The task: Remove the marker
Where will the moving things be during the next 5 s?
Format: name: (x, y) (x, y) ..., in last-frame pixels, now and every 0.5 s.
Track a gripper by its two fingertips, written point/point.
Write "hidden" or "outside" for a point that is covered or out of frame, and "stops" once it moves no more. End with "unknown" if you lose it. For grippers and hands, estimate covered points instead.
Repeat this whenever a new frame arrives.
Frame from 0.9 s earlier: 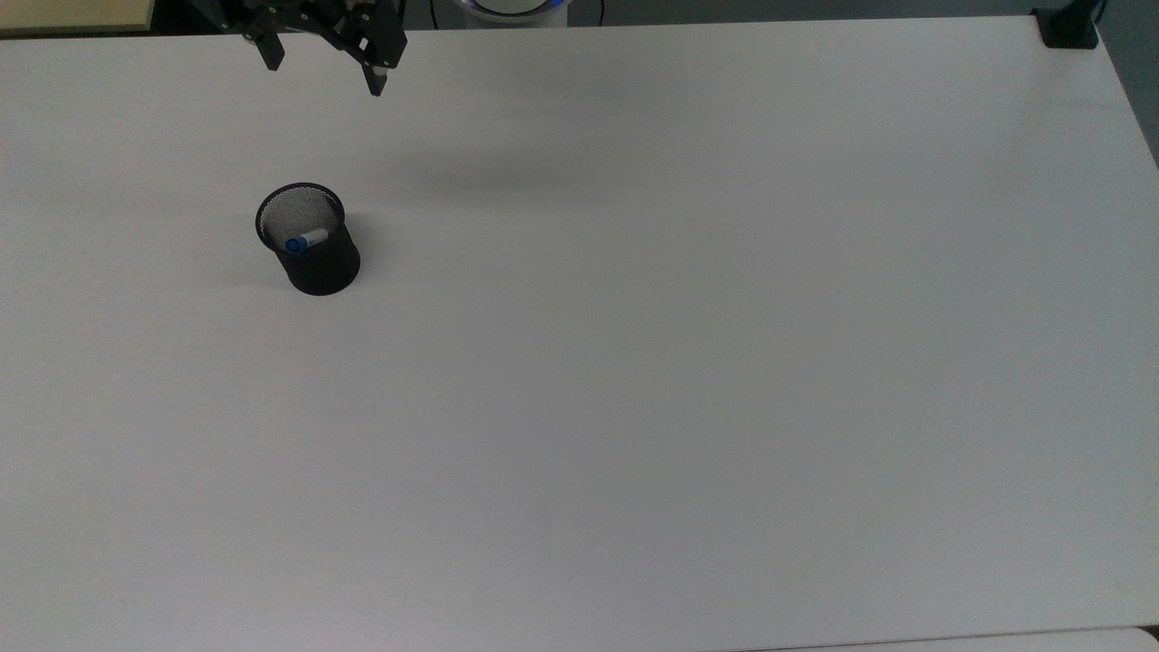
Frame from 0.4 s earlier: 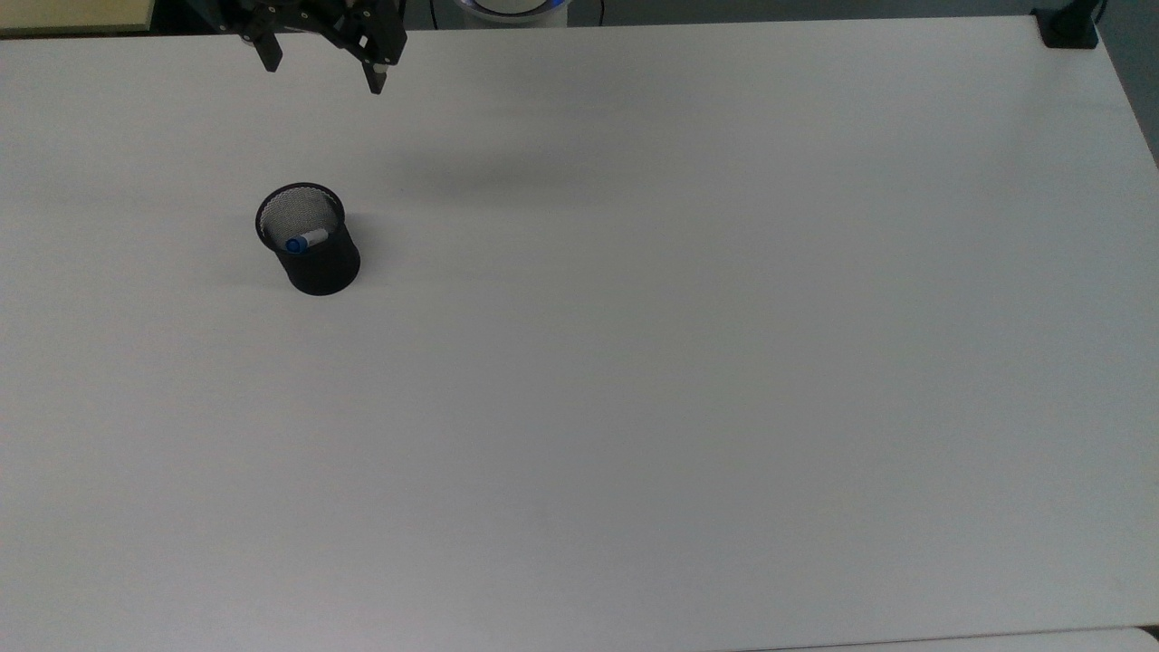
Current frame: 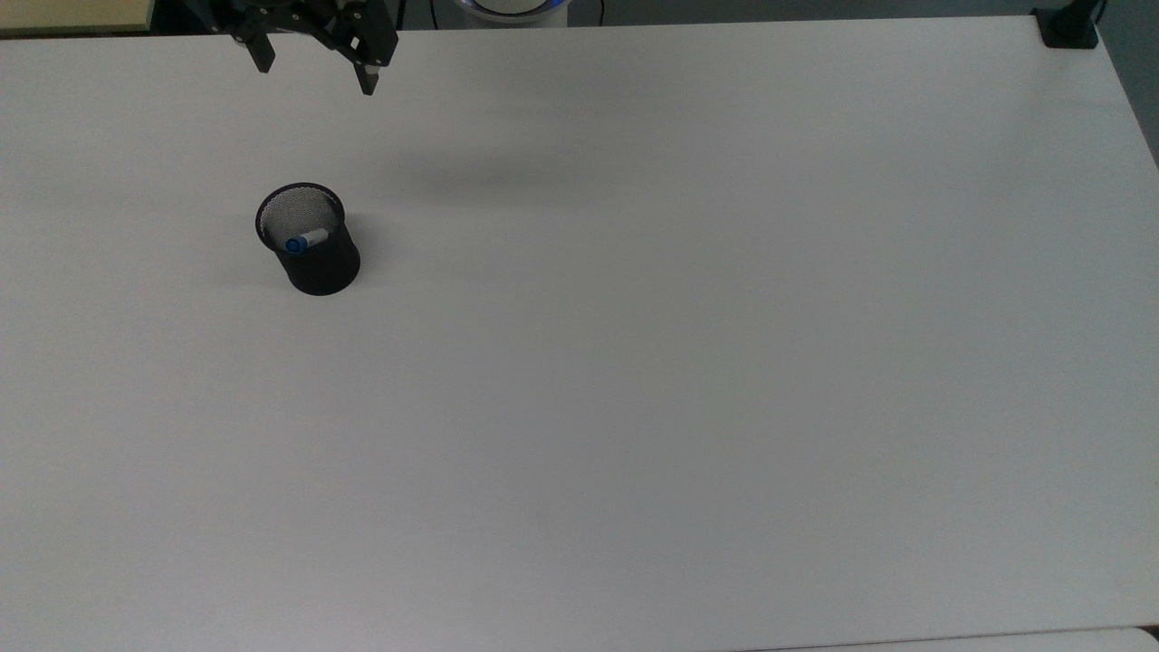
blue and white marker: (315, 237) (315, 237) (315, 237) (315, 237) (315, 237) (314, 238) (307, 230) (298, 181) (320, 110) (415, 125) hidden
gripper: (272, 66)/(366, 86) (239, 99)/(335, 112) (244, 186)/(328, 196) (233, 202)/(304, 209) (248, 240)/(310, 246) (270, 246)/(297, 248) (264, 244)/(280, 245) (252, 176)/(269, 177) (286, 93)/(304, 92) (428, 157)/(444, 154) (502, 195)/(517, 191)

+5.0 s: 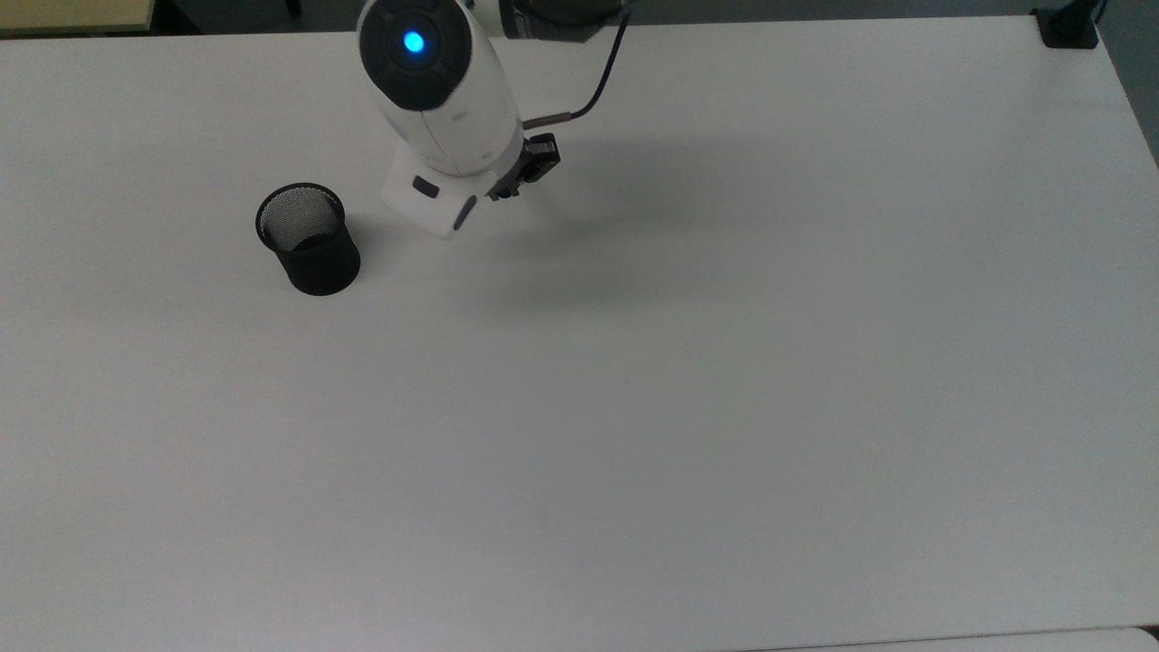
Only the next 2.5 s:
gripper: (496, 192)/(511, 188) (521, 254)/(537, 250) (489, 267)/(549, 264) (373, 189)/(467, 202) (321, 123)/(416, 145) (349, 108)/(443, 133)

